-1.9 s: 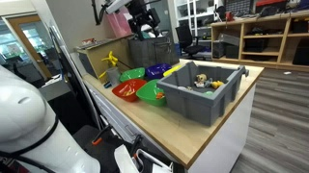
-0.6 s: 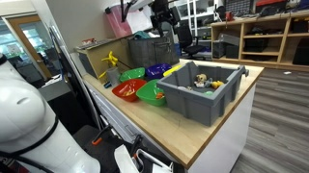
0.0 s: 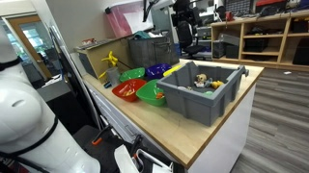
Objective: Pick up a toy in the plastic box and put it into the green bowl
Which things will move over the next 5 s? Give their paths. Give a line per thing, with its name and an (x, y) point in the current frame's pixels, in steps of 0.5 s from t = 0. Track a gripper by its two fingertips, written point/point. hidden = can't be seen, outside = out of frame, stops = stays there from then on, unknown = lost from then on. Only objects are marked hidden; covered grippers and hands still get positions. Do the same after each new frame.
gripper: (195, 34)/(182, 35) (211, 37)/(197, 37) (215, 54)/(201, 53) (218, 61)/(204, 60) (217, 66)/(203, 64) (216, 73)/(203, 70) (213, 78)/(202, 73) (210, 79)/(200, 73) (209, 84)/(200, 77) (207, 84)/(202, 80) (205, 78)/(205, 78)

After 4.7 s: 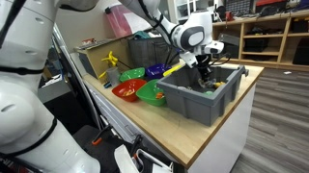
small tan plush toy: (202, 82) (203, 81) (203, 81) (204, 81) (204, 82) (205, 79) (207, 73) (203, 66) (194, 57) (184, 59) (174, 61)
gripper: (206, 82)/(204, 80) (205, 74)/(205, 74) (204, 73)/(201, 71) (208, 85)/(200, 79) (210, 85)/(200, 79) (206, 83)/(203, 81) (206, 78)/(205, 78) (205, 70)/(204, 70) (194, 61)/(192, 61) (181, 58)/(179, 58) (172, 62)/(171, 61)

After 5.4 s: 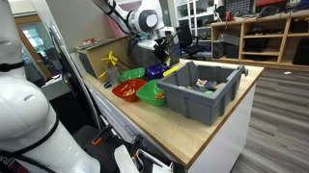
small tan plush toy: (167, 62) (162, 68) (156, 74) (153, 80) (153, 96) stops
gripper: (165, 66)/(164, 65) (161, 71)/(160, 71) (154, 78)/(153, 77) (151, 83)/(149, 82) (154, 77)/(147, 73) (162, 62)/(153, 58) (180, 47)/(170, 44) (190, 41)/(179, 38) (180, 32)/(169, 33) (163, 32)/(152, 34) (150, 17)/(138, 22)

